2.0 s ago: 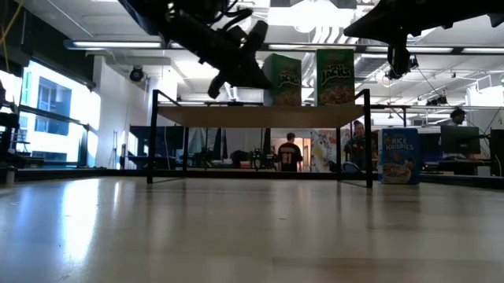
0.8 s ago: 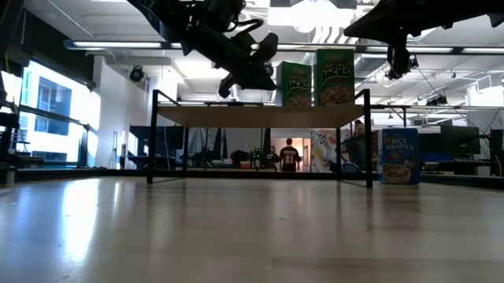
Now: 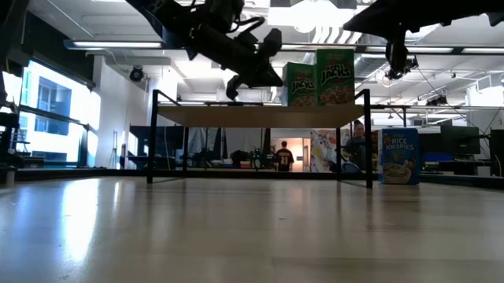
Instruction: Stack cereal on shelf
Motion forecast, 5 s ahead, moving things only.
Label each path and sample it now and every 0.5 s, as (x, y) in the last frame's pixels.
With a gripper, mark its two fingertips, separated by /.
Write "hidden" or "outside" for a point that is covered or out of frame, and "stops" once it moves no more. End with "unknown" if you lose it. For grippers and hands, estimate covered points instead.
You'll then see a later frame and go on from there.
green Apple Jacks cereal box: (300, 88) (303, 88) (308, 88) (310, 88) stops
robot's left gripper: (282, 84)/(282, 84) (285, 90)/(285, 90) (293, 90)/(293, 90) (284, 89)/(284, 89) (284, 85)/(284, 85) (288, 86)/(288, 86) (293, 92)/(293, 92) (298, 89)/(298, 89) (288, 77)/(288, 77) (288, 94)/(288, 94) (297, 88)/(297, 88)
robot's right gripper: (344, 26)/(344, 26) (345, 3)/(345, 3) outside (317, 17)/(317, 17) (311, 68)/(311, 68) (310, 76)/(310, 76) (322, 70)/(322, 70) (325, 66)/(325, 66) (326, 66)/(326, 66) (337, 73)/(337, 73) (370, 76)/(370, 76)

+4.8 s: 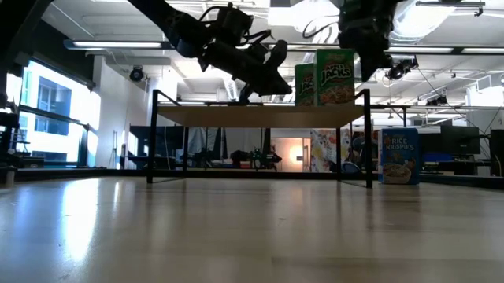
blue Rice Krispies cereal box: (398, 156) (398, 156) (398, 156) (398, 156) (398, 156) (399, 156) (400, 156) (400, 148) (398, 127) (367, 42) (333, 51)
robot's left gripper: (292, 90)/(292, 90) (300, 86)/(300, 86) (267, 76)/(267, 76) (237, 40)/(237, 40) (238, 38)/(238, 38) (238, 38)/(238, 38) (239, 38)/(239, 38) (239, 38)/(239, 38) (239, 38)/(239, 38) (238, 32)/(238, 32) (228, 12)/(228, 12)
robot's right gripper: (365, 80)/(365, 80) (371, 68)/(371, 68) (378, 56)/(378, 57) (382, 91)/(393, 97) (398, 119)/(403, 120) (404, 133)/(404, 133) (407, 143)/(407, 143) (406, 139)/(407, 139) (408, 116)/(411, 116) (367, 42)/(371, 45) outside/(312, 1)

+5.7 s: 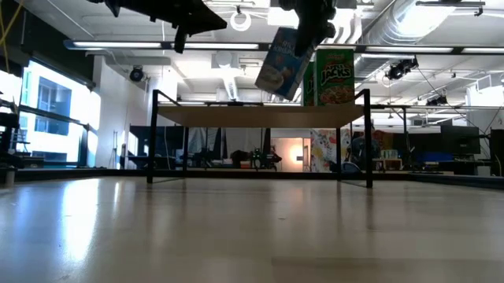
blue Rice Krispies cereal box: (285, 64) (285, 70) (282, 73) (279, 76) stops
robot's left gripper: (227, 26)/(227, 26) (243, 52)/(243, 52) (253, 65)/(253, 65) (254, 75)/(254, 75) (247, 77)/(247, 77) (236, 59)/(236, 59) (231, 59)/(231, 59) stops
robot's right gripper: (301, 56)/(304, 59) (302, 64)/(304, 68) (297, 63)/(301, 67) (290, 60)/(295, 66) (301, 61)/(305, 67) (307, 29)/(311, 38) (295, 16)/(296, 17) (299, 60)/(299, 60) (291, 68)/(291, 68) (292, 71)/(292, 71) (295, 73)/(295, 73)

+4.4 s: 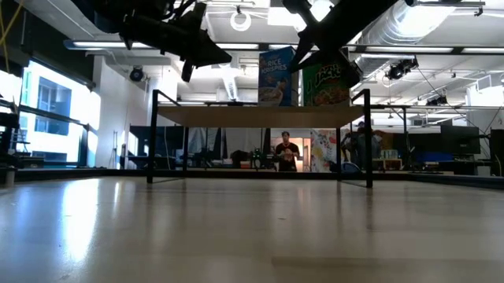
robot's left gripper: (231, 60)/(231, 60) (231, 60)/(231, 60) (231, 60)/(231, 60) (220, 53)/(220, 53) (254, 57)/(254, 57) (284, 58)/(284, 58) (279, 69)/(279, 69) (291, 78)/(291, 78) (282, 89)/(282, 89) (279, 94)/(279, 94) (284, 89)/(284, 89)
robot's right gripper: (292, 71)/(292, 71) (295, 73)/(295, 73) (292, 72)/(292, 72) (291, 71)/(291, 71) (320, 39)/(320, 39) (334, 35)/(334, 35) stops

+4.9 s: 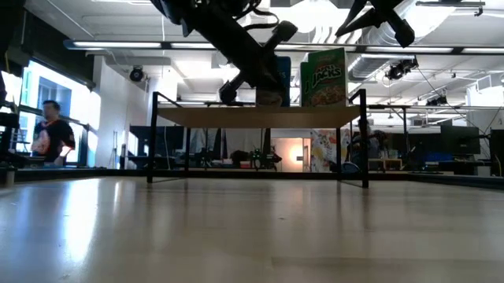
robot's left gripper: (285, 91)/(285, 91) (274, 86)/(274, 86) (278, 96)/(278, 96) (275, 103)/(275, 103) (272, 104)/(272, 104) (282, 100)/(282, 100) (281, 96)/(281, 96) (286, 53)/(286, 53) outside outside outside
robot's right gripper: (337, 35)/(337, 35) (337, 35)/(337, 35) (336, 37)/(336, 37) (335, 35)/(335, 35) (335, 34)/(335, 34) (334, 34)/(334, 34) (341, 32)/(341, 32) (376, 34)/(376, 34) (401, 31)/(406, 42) outside/(426, 37) outside

